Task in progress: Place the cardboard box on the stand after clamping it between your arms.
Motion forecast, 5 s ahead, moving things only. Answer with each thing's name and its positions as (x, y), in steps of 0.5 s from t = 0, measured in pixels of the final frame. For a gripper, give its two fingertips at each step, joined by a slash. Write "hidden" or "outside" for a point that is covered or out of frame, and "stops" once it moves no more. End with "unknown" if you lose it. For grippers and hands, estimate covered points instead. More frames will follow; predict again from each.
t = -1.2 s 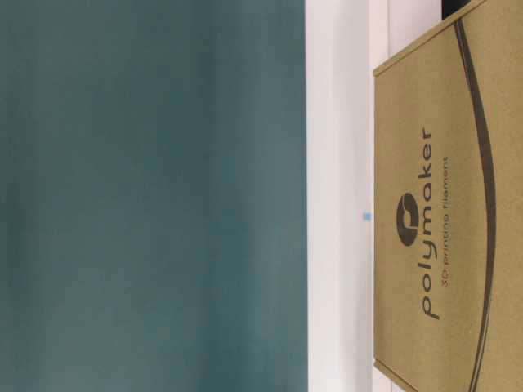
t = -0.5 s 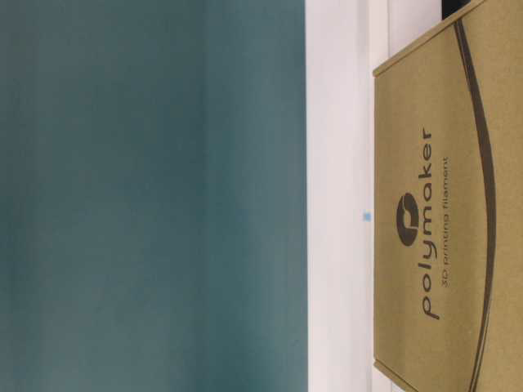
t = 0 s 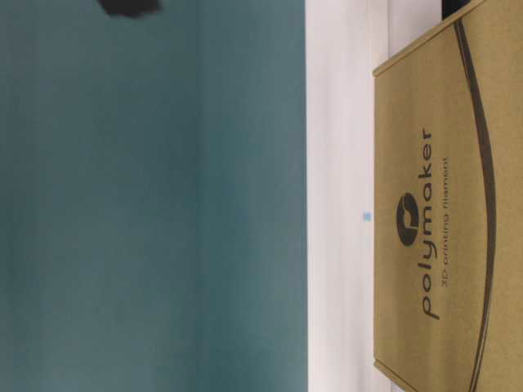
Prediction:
brown polymaker cardboard box: (474, 216) (473, 216) (472, 215) (470, 214) (370, 215) (274, 216) (282, 214) (283, 213) (305, 216) (313, 215) (314, 213)
left gripper: outside outside outside outside outside outside (291, 390)/(282, 382) (312, 388)/(294, 367) (316, 379)/(297, 359) (327, 378)/(308, 368) (339, 387)/(317, 381)
right gripper: outside outside outside (496, 20)/(480, 37) (387, 14)/(371, 35) (283, 9)/(266, 33) (314, 22)/(290, 54) (308, 48)/(288, 74) (333, 63)/(312, 84) (335, 67)/(316, 84) (317, 39)/(296, 51)

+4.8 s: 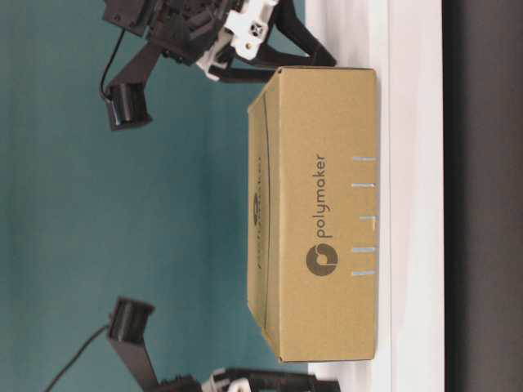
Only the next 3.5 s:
right gripper: (336, 63)/(317, 78) (294, 8)/(270, 16) outside outside outside outside outside outside

